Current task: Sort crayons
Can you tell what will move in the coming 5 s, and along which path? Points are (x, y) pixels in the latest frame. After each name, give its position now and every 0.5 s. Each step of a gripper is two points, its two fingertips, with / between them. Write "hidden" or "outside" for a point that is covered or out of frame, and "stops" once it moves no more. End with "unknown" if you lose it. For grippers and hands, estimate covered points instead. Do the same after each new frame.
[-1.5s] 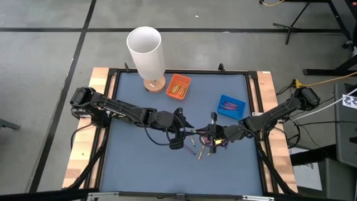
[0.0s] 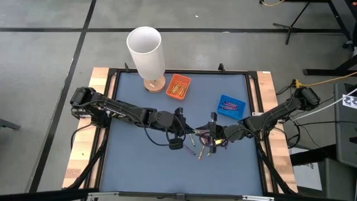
green crayon: (193, 132) (180, 127) (166, 123) hidden hidden hidden hidden hidden hidden hidden hidden
robot's left gripper: (194, 131)/(194, 131) (192, 132)/(192, 132) (171, 128)/(171, 128) (133, 108)/(133, 109) (124, 108)/(125, 109) (129, 108)/(131, 112) (139, 109)/(141, 113) (139, 110)/(141, 113) (141, 112)/(143, 115) stops
robot's right gripper: (195, 134)/(196, 130) (198, 136)/(199, 128) (202, 135)/(203, 128) (203, 135)/(203, 128) (203, 135)/(203, 128) (205, 134)/(207, 128) (220, 138)/(223, 133) (226, 137)/(232, 134) (228, 139)/(233, 137) stops

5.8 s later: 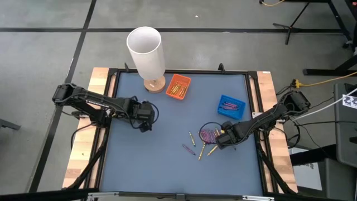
purple crayon: (233, 142) hidden hidden hidden hidden hidden hidden hidden hidden hidden (227, 107)
robot's left gripper: (143, 112)/(145, 116) (154, 113)/(156, 117) (168, 116)/(169, 120) (171, 123)/(172, 128) (182, 136)/(182, 140) (187, 143)/(187, 148) (187, 145)/(187, 150) stops
robot's right gripper: (230, 140)/(231, 140) (232, 134)/(233, 134) (232, 112)/(233, 112) (231, 102)/(232, 102) (230, 102)/(232, 100) (228, 103)/(231, 100) (227, 103)/(229, 100) (226, 103)/(229, 100) (227, 107)/(230, 104) (228, 112)/(231, 109) (229, 115)/(232, 113)

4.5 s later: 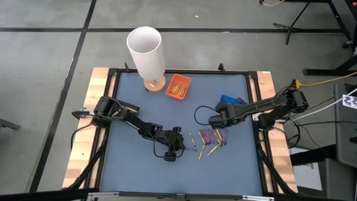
purple crayon: (189, 149) (189, 149) (194, 143) (208, 127) (222, 116) (226, 109) stops
robot's left gripper: (185, 147)/(184, 148) (185, 147)/(185, 148) (193, 144)/(193, 144) (207, 127)/(207, 127) (220, 116)/(220, 116) (227, 109)/(227, 109) (226, 108)/(226, 109) (225, 109)/(225, 110) (224, 108)/(225, 111) (218, 110)/(219, 113) (202, 129)/(201, 133)
robot's right gripper: (228, 112)/(231, 109) (229, 115)/(232, 113) (233, 118)/(236, 115) (237, 125)/(239, 122) (237, 128)/(239, 124) (235, 128)/(237, 125) (234, 127)/(236, 123) (234, 126)/(236, 123) (234, 126)/(236, 123) (236, 122)/(238, 118) (236, 123)/(238, 121)

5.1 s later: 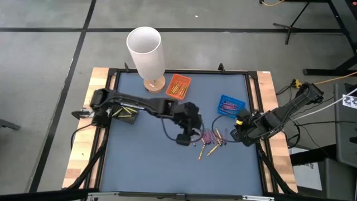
robot's left gripper: (200, 131)/(199, 135) (183, 130)/(182, 134) stops
robot's right gripper: (235, 125)/(237, 123) (226, 134)/(228, 133) (224, 135)/(227, 133) (225, 134)/(227, 132) (225, 134)/(228, 132) (226, 134)/(227, 133) (225, 133)/(226, 133) (227, 131)/(228, 130) (228, 113)/(229, 112) (231, 104)/(232, 103) (233, 105)/(234, 102)

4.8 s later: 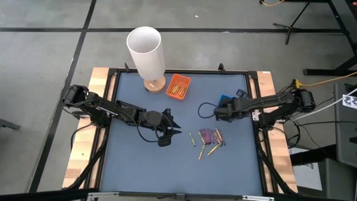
orange crayon: (213, 150) (213, 150) (213, 150) (213, 150) (213, 150) (213, 150) (213, 150) (213, 150) (211, 150) (202, 145) (195, 123)
robot's right gripper: (233, 102)/(233, 101) (232, 106)/(235, 101) (232, 111)/(235, 105) (215, 117)/(217, 110) (214, 146)/(213, 139) (217, 153)/(215, 146) (217, 151)/(215, 145) (217, 150)/(216, 147) (216, 150)/(216, 149) (206, 147)/(206, 146) (198, 121)/(198, 121)

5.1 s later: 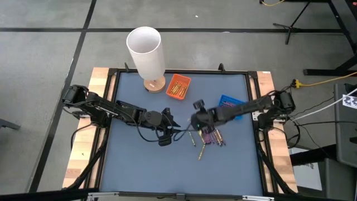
orange crayon: (194, 118) (187, 98) (181, 90) (179, 90) stops
robot's left gripper: (181, 128)/(181, 131) (181, 127)/(181, 131) (181, 126)/(181, 129) (181, 126)/(181, 130) (181, 126)/(181, 130) (183, 125)/(183, 129) (186, 126)/(185, 130) (195, 127)/(194, 135) (204, 136)/(201, 141) (198, 139)/(195, 144) (196, 134)/(193, 139)
robot's right gripper: (198, 116)/(198, 115) (187, 94)/(187, 93) (182, 88)/(182, 87) (181, 87)/(181, 86) (182, 89)/(180, 85) (188, 82)/(187, 78) (198, 87)/(198, 82) (218, 103)/(220, 98) (233, 109)/(236, 104) stops

